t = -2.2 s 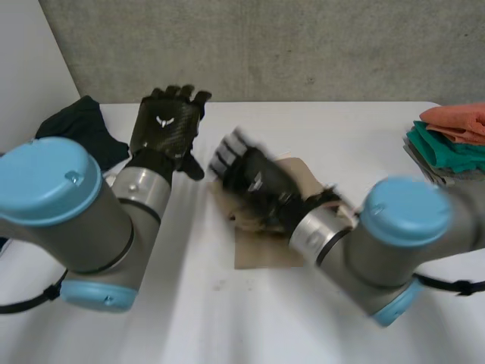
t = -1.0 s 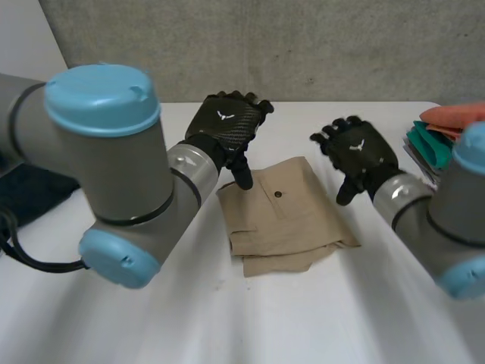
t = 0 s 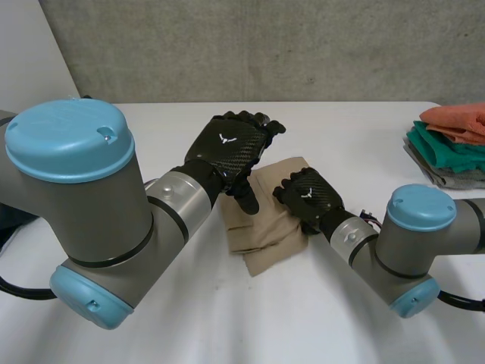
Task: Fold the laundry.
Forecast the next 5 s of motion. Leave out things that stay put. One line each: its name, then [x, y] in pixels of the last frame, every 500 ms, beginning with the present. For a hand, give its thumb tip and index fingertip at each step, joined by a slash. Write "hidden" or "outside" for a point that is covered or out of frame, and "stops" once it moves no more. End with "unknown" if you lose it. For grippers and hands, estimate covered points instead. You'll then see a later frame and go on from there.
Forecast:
tan shorts: [272, 213] [318, 124] [460, 59] [459, 129] stops
dark navy shorts: [61, 161] [61, 161] [61, 161] [61, 161] [61, 161] [61, 161] [66, 160] [126, 176] [244, 231] stops
left robot hand: [253, 211]/[282, 130] [265, 189]/[295, 96] [281, 187]/[320, 91] [265, 189]/[299, 98] [197, 138]/[215, 44] [126, 111]/[131, 29] [70, 157]/[75, 131] [155, 153]/[176, 111] [240, 251]/[287, 187] [199, 319]/[218, 254] [209, 345]/[232, 294]
right robot hand: [305, 230]/[277, 196] [334, 115]/[320, 80] [415, 30]/[426, 0] outside outside outside [348, 256]/[304, 191] [378, 232]/[344, 162] [397, 232]/[366, 162] [384, 264]/[344, 210] [375, 261]/[346, 222]

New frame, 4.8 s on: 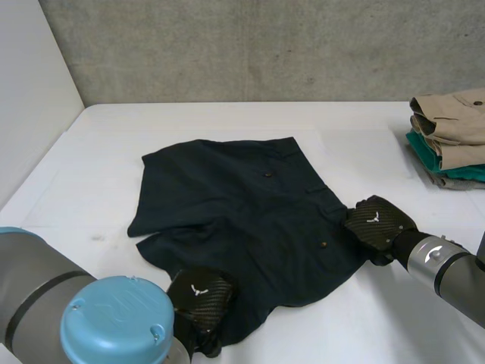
dark navy shorts: [244, 231] [244, 231] [244, 231] [244, 230] [250, 214] [178, 165] [186, 209] [186, 212] [229, 205] [273, 197] [286, 199]
left robot hand: [213, 352]/[233, 296] [200, 331]/[225, 283] [185, 311]/[206, 254] [195, 339]/[215, 289] [177, 289]/[199, 237] [72, 57]/[91, 30] [148, 121]/[164, 80] [150, 123]/[165, 83] [162, 176]/[176, 142] [174, 230]/[186, 201] [170, 215]/[182, 186]
right robot hand: [376, 261]/[346, 222] [375, 262]/[344, 219] [375, 264]/[337, 210] [376, 260]/[345, 220] [403, 216]/[367, 175] [455, 47]/[437, 20] [299, 268]/[281, 195] [210, 273]/[194, 237] [275, 231]/[257, 196] [341, 190]/[320, 155] [359, 255]/[347, 206]

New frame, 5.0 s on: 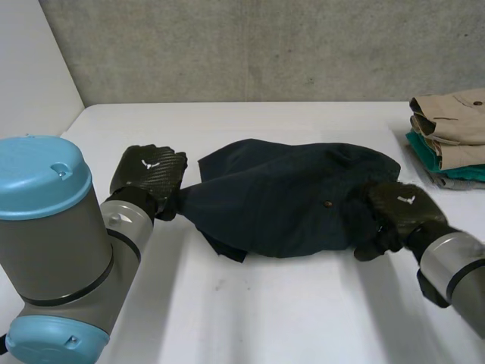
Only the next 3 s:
dark navy shorts: [286, 199] [282, 196] [262, 110] [265, 156] [267, 180] [267, 180] [268, 174]
left robot hand: [170, 215]/[182, 186] [171, 210]/[183, 182] [76, 14]/[93, 0] [142, 41]/[149, 0] [176, 115]/[184, 45] [198, 279]/[212, 237] [208, 231]/[218, 201]
right robot hand: [359, 255]/[347, 206] [373, 220]/[358, 186] [427, 54]/[407, 24] [375, 75]/[365, 14] [356, 164]/[327, 104] [377, 245]/[349, 210] [368, 222]/[345, 190]

